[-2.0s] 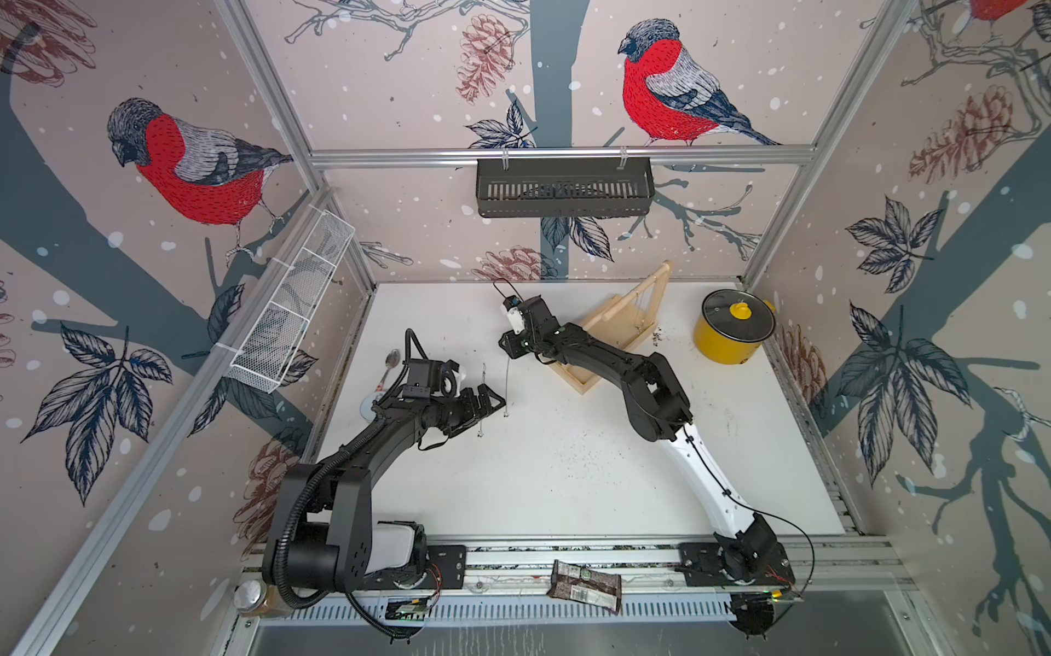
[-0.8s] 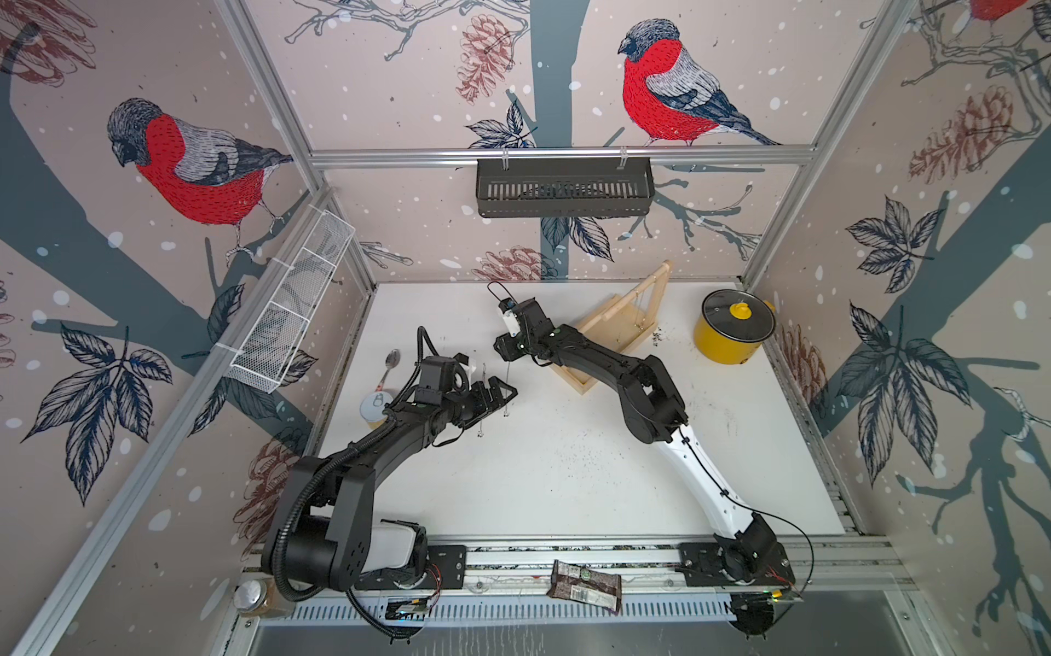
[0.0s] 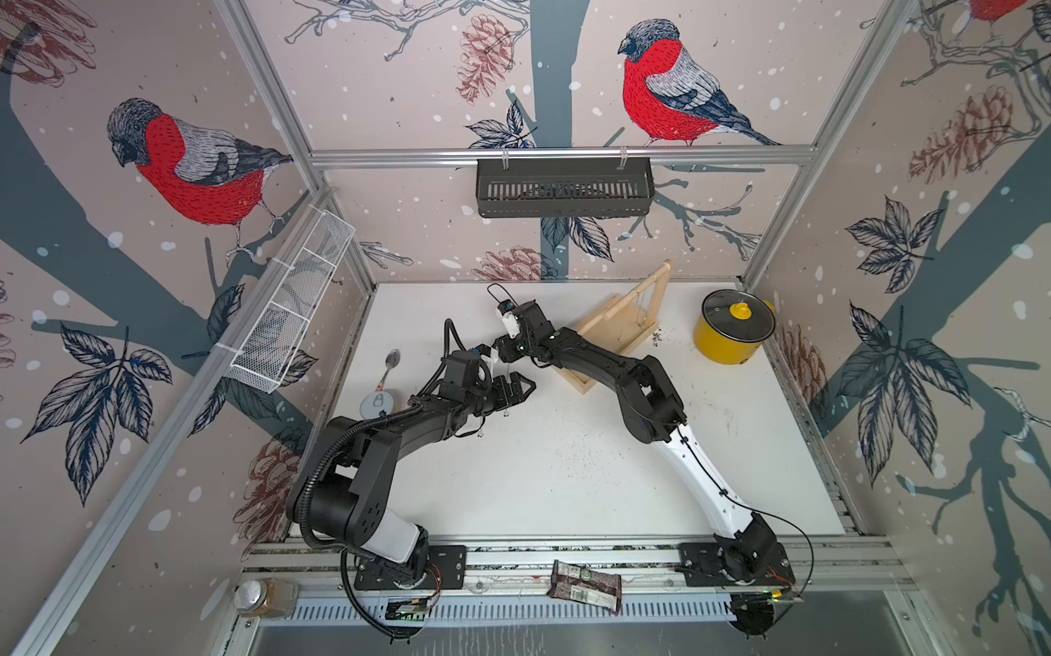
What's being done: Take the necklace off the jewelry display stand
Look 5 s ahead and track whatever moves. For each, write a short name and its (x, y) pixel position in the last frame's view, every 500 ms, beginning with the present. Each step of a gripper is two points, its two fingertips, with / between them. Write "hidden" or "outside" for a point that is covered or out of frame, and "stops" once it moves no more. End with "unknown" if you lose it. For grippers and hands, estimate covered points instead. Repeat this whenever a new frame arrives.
robot's left gripper: (509, 396)/(535, 386) (509, 401)/(535, 390) (509, 407)/(535, 396) (508, 409)/(534, 398) (508, 407)/(534, 397) (511, 405)/(538, 395) (512, 410)/(539, 400) (510, 415)/(536, 405) stops

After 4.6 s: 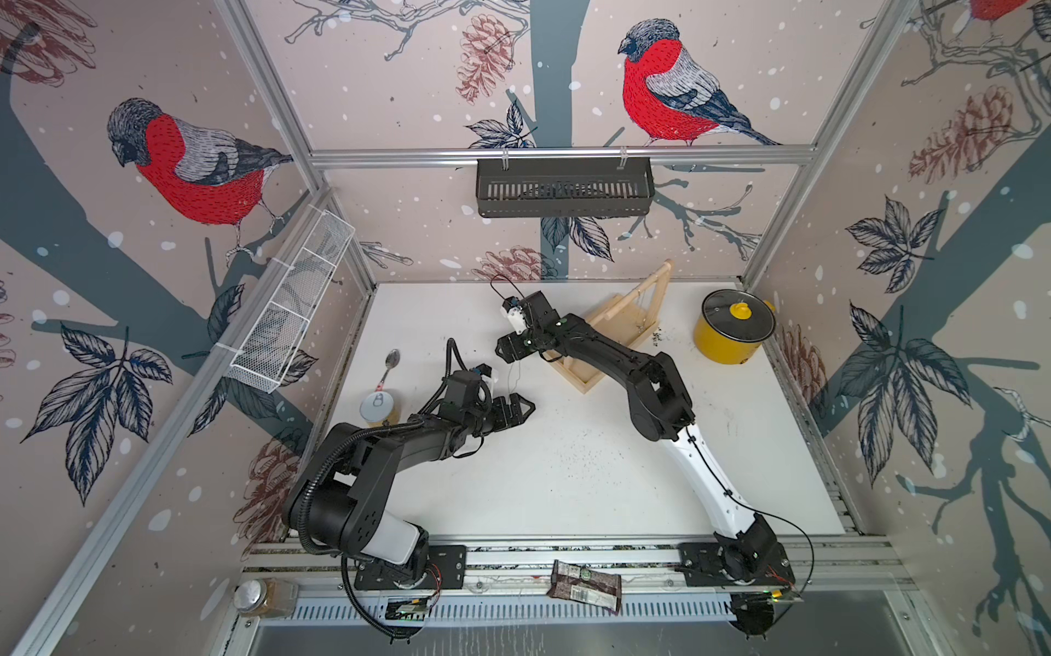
robot's right gripper: (496, 352)/(519, 341) (496, 353)/(520, 342) (490, 363)/(515, 351) (486, 369)/(511, 357) (487, 375)/(513, 362) (488, 377)/(514, 363) (485, 376)/(511, 362) (477, 376)/(502, 362) (471, 375)/(495, 361) (470, 372)/(494, 360) (472, 363)/(497, 351)

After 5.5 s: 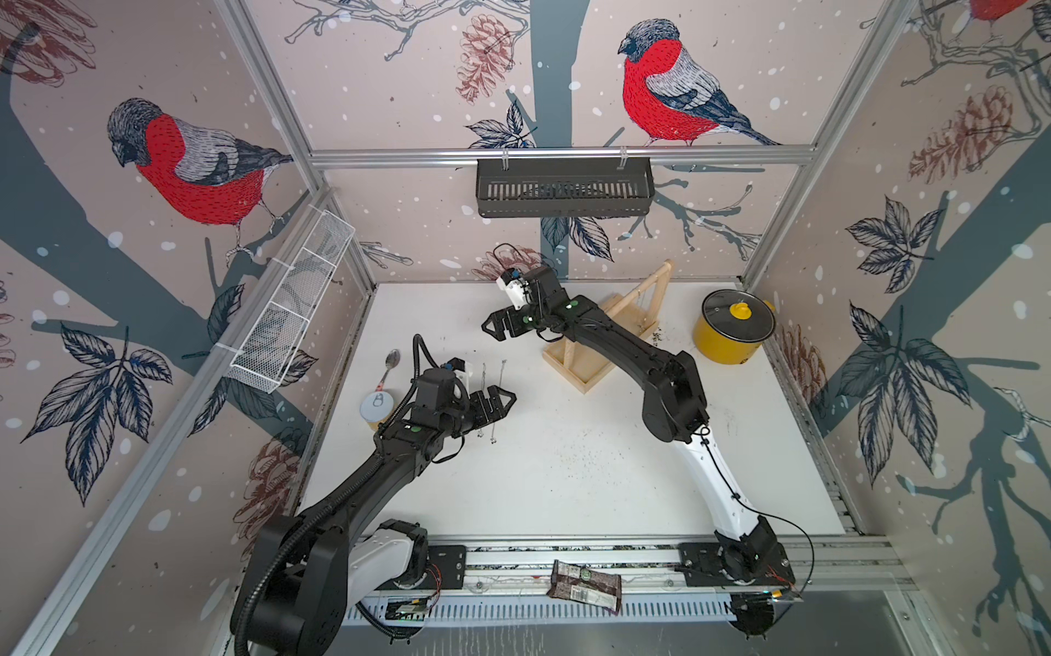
robot's left gripper: (488, 410)/(515, 397) (485, 371)/(512, 360) (534, 340)/(561, 336) (554, 313)/(581, 307) (572, 312)/(597, 305) (573, 320)/(598, 313) stops
robot's right gripper: (482, 328)/(509, 317) (514, 280)/(546, 268) (615, 286)/(653, 284) (632, 299)/(664, 301) (640, 304)/(661, 306) (633, 307)/(650, 306) (631, 303)/(646, 302) (636, 301)/(648, 300) (630, 301)/(639, 301) (633, 299)/(636, 299) (630, 294)/(631, 294)

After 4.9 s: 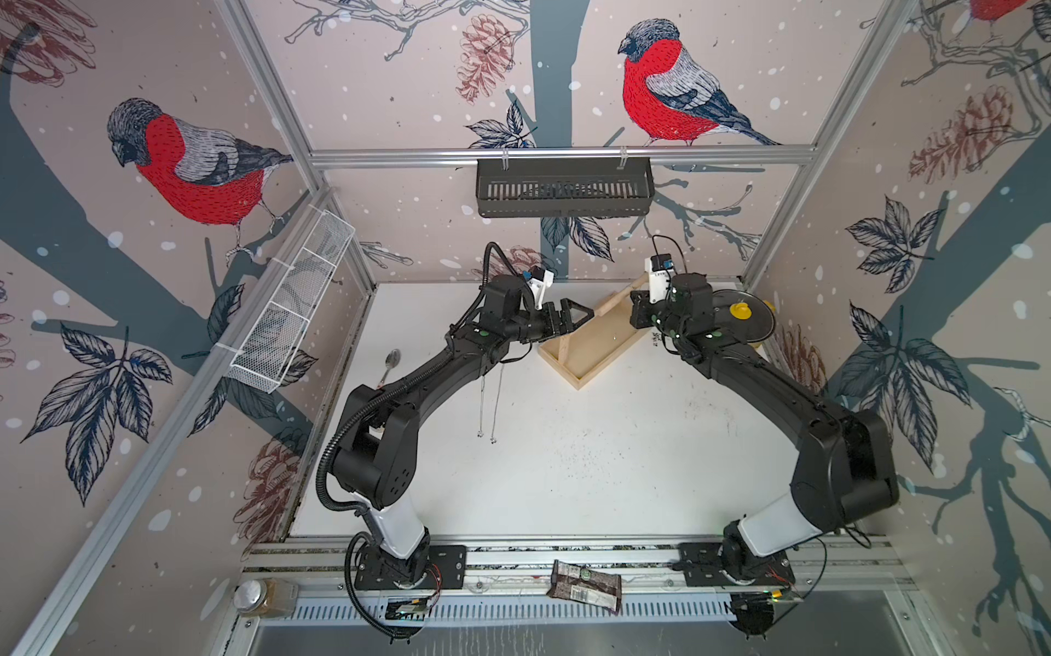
thin silver chain necklace: (634, 313) (627, 311) (620, 308) (612, 307) (604, 305) (598, 304) (594, 301) (592, 297) (591, 291) stops
robot's right gripper: (631, 294)/(632, 294) (625, 290)/(626, 290) (615, 285)/(616, 284) (606, 282)/(607, 282) (597, 282)/(598, 282) (591, 285)/(592, 285) (585, 278)/(586, 277) (586, 267)/(588, 267) (586, 259)/(587, 258) (585, 254)/(586, 254) (584, 249)/(585, 249)

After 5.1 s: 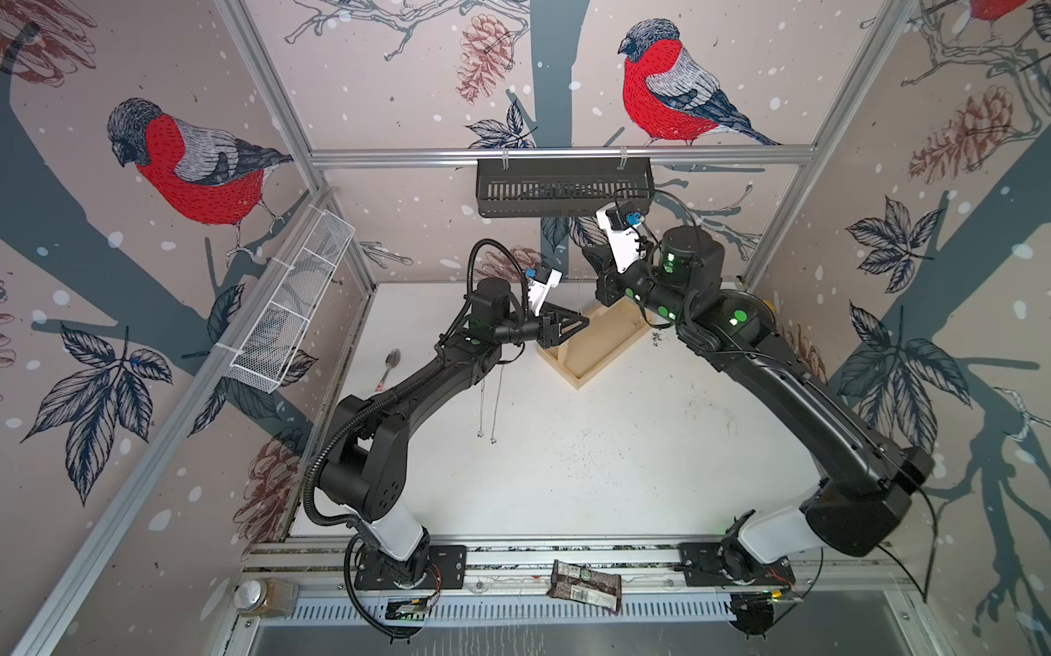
thin silver chain necklace: (588, 287) (586, 285) (586, 283) (585, 282) (585, 282) (585, 283) (582, 296) (569, 326) (556, 352) (540, 370) (524, 387)
robot's left gripper: (581, 316)/(589, 322) (581, 316)/(588, 321) (582, 316)/(588, 320) (583, 316)/(587, 320) (582, 316)/(585, 318) (583, 317)/(584, 318) (582, 332)/(583, 333) (568, 363)/(569, 363) (548, 394)/(549, 394) (531, 419)/(532, 419) (520, 437)/(521, 437)
robot's right gripper: (583, 250)/(584, 249) (581, 246)/(582, 245) (581, 243)/(582, 242) (579, 240)/(580, 239) (578, 239)/(579, 238) (578, 239)/(579, 239) (577, 256)/(578, 255) (573, 282)/(573, 281) (554, 316)/(554, 315) (537, 340)/(537, 340) (524, 357)/(525, 356)

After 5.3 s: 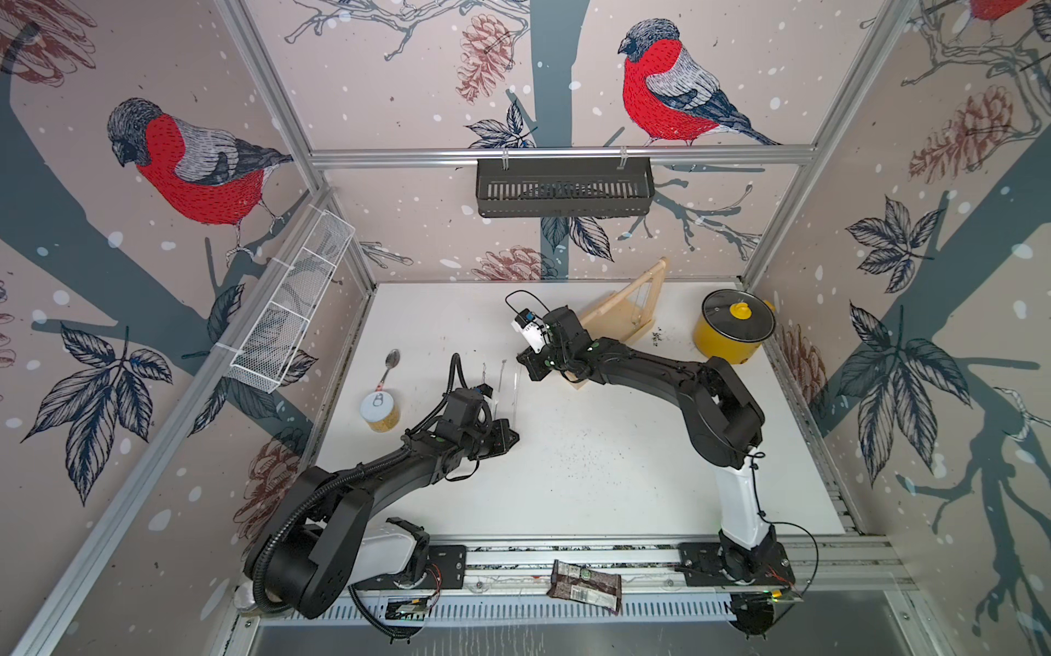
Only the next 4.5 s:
robot's left gripper: (517, 438)/(519, 438) (515, 439)/(516, 439) (516, 433)/(517, 432) (515, 435)/(516, 435) (514, 434)/(515, 434) (512, 435)/(516, 434) (506, 435)/(511, 433) (504, 422)/(515, 417) (486, 401)/(507, 391) (481, 399)/(504, 388)

